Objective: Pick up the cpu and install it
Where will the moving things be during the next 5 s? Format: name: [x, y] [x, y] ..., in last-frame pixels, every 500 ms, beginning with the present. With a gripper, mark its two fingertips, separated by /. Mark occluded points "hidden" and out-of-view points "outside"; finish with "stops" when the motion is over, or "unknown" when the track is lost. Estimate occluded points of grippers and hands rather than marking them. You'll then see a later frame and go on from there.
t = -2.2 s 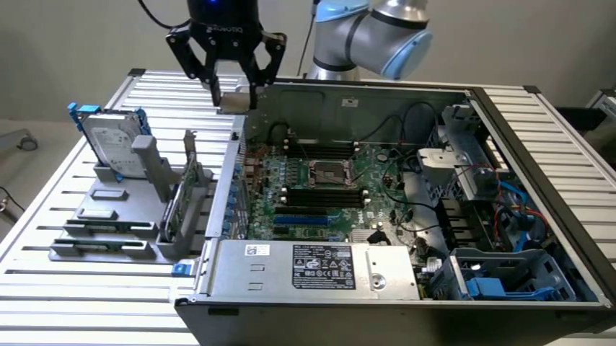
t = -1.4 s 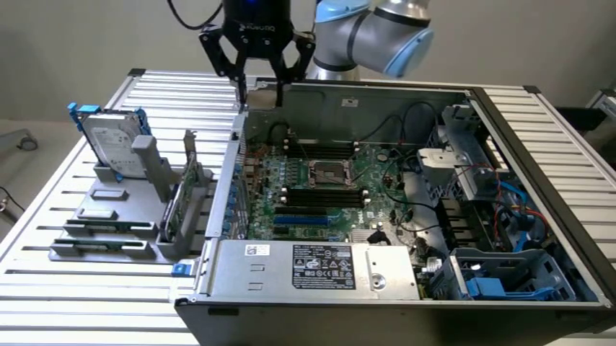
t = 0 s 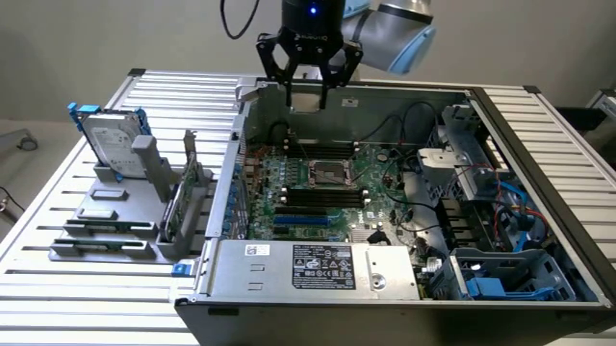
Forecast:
square silver CPU: [305, 102] [320, 104] [328, 107] [332, 111] [334, 116] [337, 120] [339, 124] stops
gripper: [321, 106]/[292, 105] [334, 108]/[306, 106] [343, 110]/[316, 108] [345, 115]/[318, 113] [348, 119]/[321, 117] [350, 123]/[324, 121] [352, 127]/[326, 125] stops

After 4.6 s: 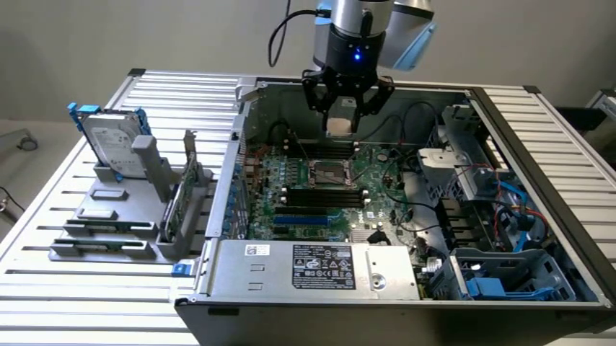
gripper: [351, 130]/[326, 128] [351, 130]/[325, 128] [351, 131]/[325, 128] [351, 133]/[326, 128] [351, 134]/[326, 128] [351, 136]/[327, 129] [351, 138]/[328, 129] [351, 140]/[329, 130] [350, 142]/[329, 130] stops

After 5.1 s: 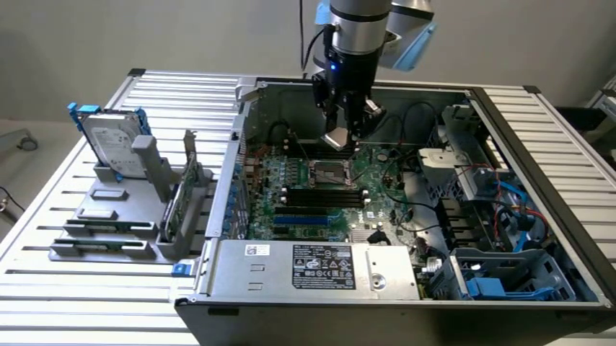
square silver CPU: [339, 138] [339, 140] [339, 142] [339, 143] [339, 145] [340, 146] [340, 148] [340, 149] [339, 150] [336, 152] [334, 154]
gripper: [349, 146]/[332, 132] [349, 148]/[333, 133] [348, 150]/[334, 135] [347, 152]/[335, 136] [346, 153]/[336, 137] [345, 155]/[337, 138] [344, 157]/[338, 140] [343, 159]/[339, 142] [342, 160]/[340, 142] [339, 162]/[337, 145] [336, 165]/[334, 148]

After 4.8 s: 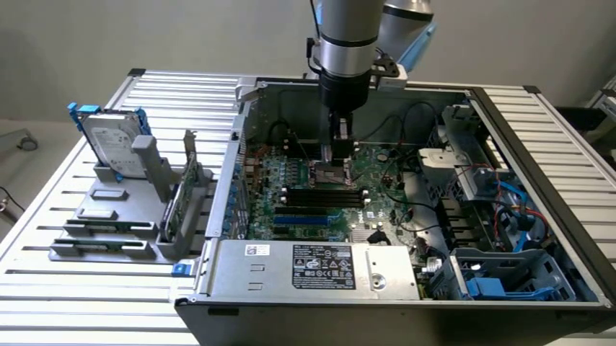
square silver CPU: [335, 154] [334, 155] [333, 157] [332, 159] [331, 161] [330, 163] [330, 165] stops
gripper: [337, 165]/[336, 147] [335, 165]/[334, 148] [335, 166]/[334, 149] [333, 169]/[332, 152] [331, 172]/[330, 154] [331, 174]/[330, 157] [331, 176]/[330, 158] stops

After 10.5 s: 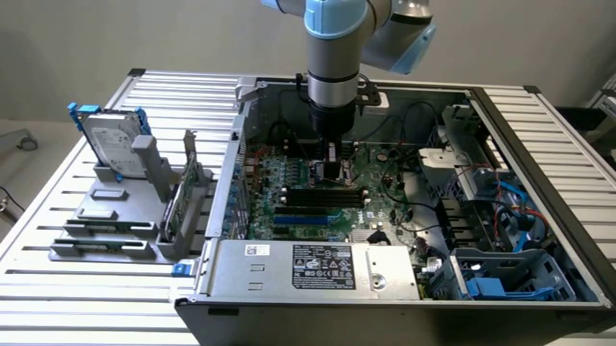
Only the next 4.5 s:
gripper: [330, 182]/[329, 165] [330, 183]/[329, 166] [330, 183]/[329, 166] [331, 184]/[329, 164] [330, 184]/[329, 163] [331, 183]/[329, 161] [331, 180]/[330, 159] [330, 176]/[329, 160] [325, 171]/[325, 163] [320, 165]/[320, 164]

